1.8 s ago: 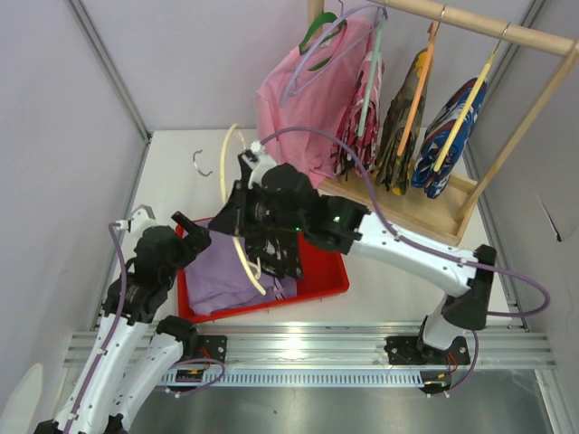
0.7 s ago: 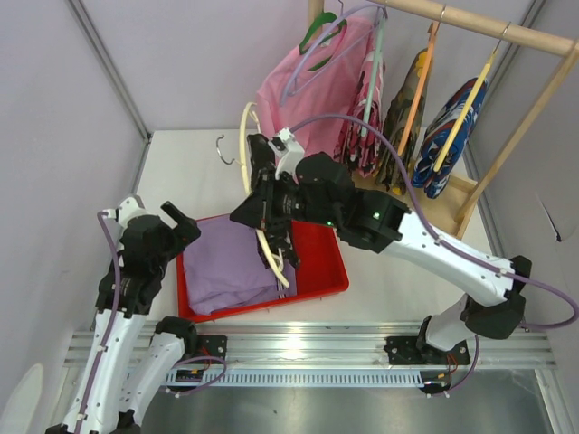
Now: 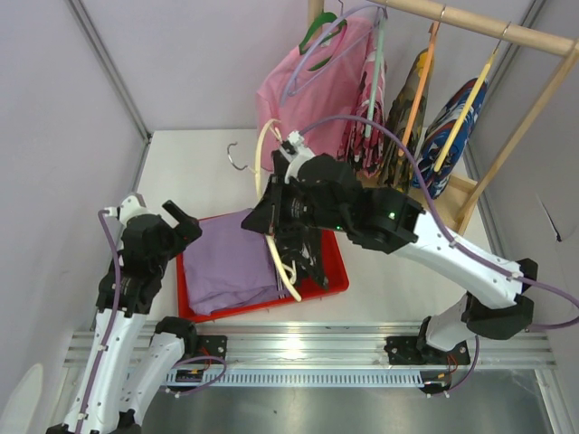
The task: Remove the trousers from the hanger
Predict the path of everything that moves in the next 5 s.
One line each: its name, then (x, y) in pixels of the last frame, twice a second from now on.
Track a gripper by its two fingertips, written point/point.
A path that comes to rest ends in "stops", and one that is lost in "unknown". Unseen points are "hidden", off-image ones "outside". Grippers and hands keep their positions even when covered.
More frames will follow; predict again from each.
cream plastic hanger: (267, 211) (230, 227) (211, 242) (226, 248) (243, 248) (250, 249) (254, 250) (257, 250) (261, 252) stops
black and white patterned trousers: (297, 222) (273, 241) (261, 255) (269, 257) (280, 255) (283, 255) (283, 255) (282, 255) stops
folded purple garment: (238, 262) (238, 262) (238, 262) (246, 261) (256, 259) (261, 259) stops
robot's left gripper: (168, 240)/(195, 220) (162, 246)/(188, 224) (156, 250)/(180, 227) (168, 249)/(193, 228) (207, 250)/(228, 237) (226, 252)/(247, 242) (234, 255)/(252, 245) (238, 253)/(243, 250) (234, 256)/(236, 255) (232, 260)/(234, 259) (229, 263)/(244, 255)
robot's right gripper: (243, 223)/(245, 223) (205, 242)/(206, 242) (186, 252)/(188, 253) (209, 265)/(210, 265) (226, 261)/(227, 261) (229, 260)/(230, 260) (236, 260)/(237, 260) (238, 258)/(239, 258) (244, 260)/(245, 260) (257, 259)/(259, 259) (250, 262)/(252, 262)

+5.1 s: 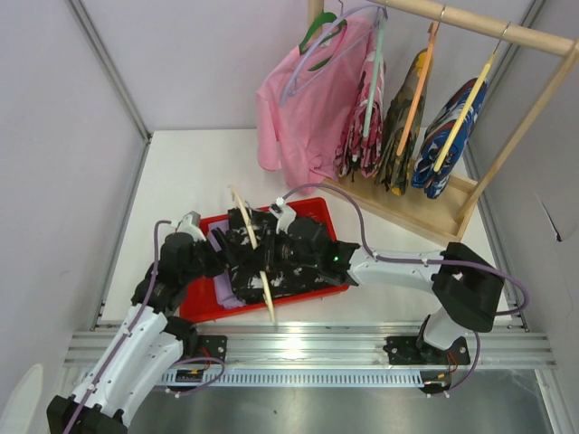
cream plastic hanger: (257, 253) (247, 254) (241, 255) (240, 256) (268, 251) (274, 250) (265, 246) (257, 246) (261, 248) (270, 248) (273, 249)
robot's left gripper: (228, 260)/(247, 251) (231, 254)/(249, 244) (234, 251)/(245, 243) (241, 253)/(241, 253) (240, 255)/(240, 255) (235, 258)/(245, 253) (217, 254)/(241, 245) (224, 276)/(232, 253) (228, 277)/(241, 253) (241, 260)/(265, 245) (253, 256)/(265, 249)
robot's right gripper: (244, 262)/(246, 262) (233, 266)/(234, 266) (225, 269)/(226, 269) (223, 271)/(224, 271) (256, 257)/(258, 257) (267, 257)/(269, 257) (253, 251)/(255, 251) (239, 254)/(240, 253) (245, 254)/(246, 254) (256, 255)/(257, 255) (259, 257)/(261, 257)

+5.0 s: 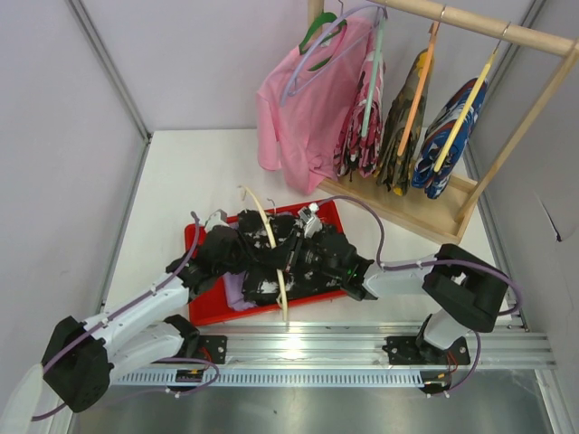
cream plastic hanger: (273, 250) (275, 249) (285, 243) (297, 240) (300, 238) (300, 236) (299, 234) (297, 231) (295, 230) stops
robot's left gripper: (255, 258)/(263, 253) (255, 255)/(255, 254) (255, 255)/(256, 254) (257, 254)/(257, 253) (254, 255)/(254, 254) (229, 259)/(252, 250) (238, 234)/(263, 238) (261, 256)/(285, 273) (263, 263)/(292, 277) (272, 264)/(289, 269) (265, 261)/(265, 261)
robot's right gripper: (259, 256)/(260, 256) (264, 254)/(266, 254) (288, 253)/(291, 253) (304, 248)/(307, 248) (310, 246)/(313, 246) (311, 240)/(314, 240) (303, 234)/(306, 233) (293, 223)/(296, 222) (290, 224)/(293, 224) stops

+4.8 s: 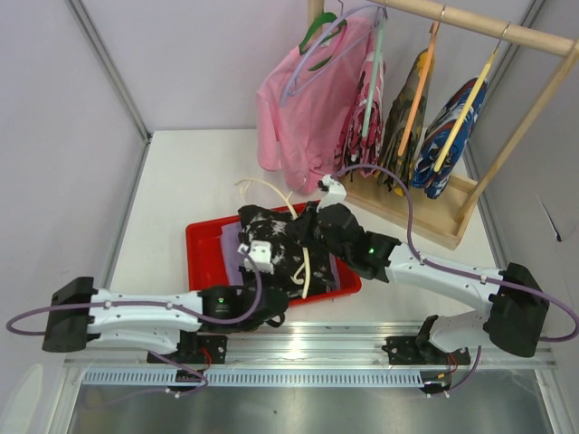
cream plastic hanger: (289, 231) (292, 230) (297, 227) (300, 225) (307, 222) (311, 224) (302, 223) (298, 222) (296, 222) stops
robot's left gripper: (271, 263)/(271, 263) (265, 265)/(266, 265) (272, 265)/(273, 265) (273, 266)/(273, 266) (273, 266)/(276, 267) (246, 264)/(277, 278) (265, 256)/(293, 274) (270, 254)/(270, 254) (268, 253)/(281, 261) (276, 259)/(280, 262) (272, 250)/(272, 250)
robot's right gripper: (289, 225)/(292, 225) (300, 233)/(303, 234) (308, 228)/(311, 228) (312, 230)/(315, 230) (308, 227)/(311, 227) (320, 223)/(323, 223) (310, 219)/(313, 219) (301, 218)/(304, 218) stops

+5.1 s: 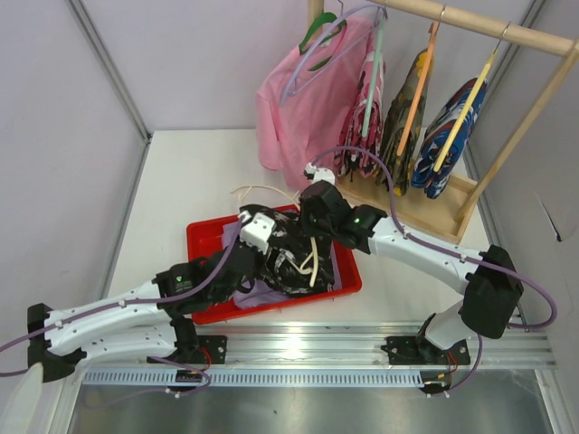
cream plastic hanger: (294, 227) (298, 231) (294, 231) (288, 230) (288, 230) (292, 227) (305, 219) (305, 218) (300, 220) (300, 226) (296, 232)
robot's left gripper: (268, 245)/(268, 245) (264, 247)/(264, 247) (269, 257)/(282, 269) (273, 261)/(285, 273) (274, 265)/(274, 265) (261, 255)/(261, 255) (267, 256)/(267, 256) (268, 252)/(268, 252) (258, 253)/(258, 253) stops
robot's right gripper: (299, 224)/(302, 224) (307, 231)/(310, 231) (297, 228)/(300, 227) (284, 221)/(287, 221) (284, 222)/(287, 221) (295, 222)/(298, 222) (312, 217)/(315, 217) (304, 206)/(307, 206) (304, 214)/(307, 214) (312, 235)/(315, 235) (309, 244)/(311, 244)

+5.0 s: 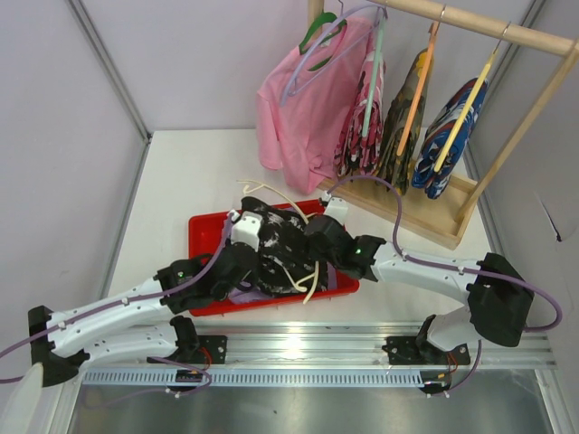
robot's left gripper: (252, 253)/(261, 256) (256, 245)/(277, 263) (262, 238)/(280, 255) (270, 243)/(277, 249) (268, 249)/(268, 249) (244, 243)/(244, 243) (249, 248)/(249, 249) (266, 255)/(285, 266) (266, 287)/(285, 288) (276, 284)/(294, 275) (263, 281)/(286, 267)
robot's right gripper: (308, 244)/(311, 244) (309, 243)/(312, 243) (314, 241)/(316, 242) (316, 243)/(319, 243) (312, 240)/(315, 240) (313, 248)/(315, 248) (320, 239)/(322, 239) (313, 233)/(315, 233) stops

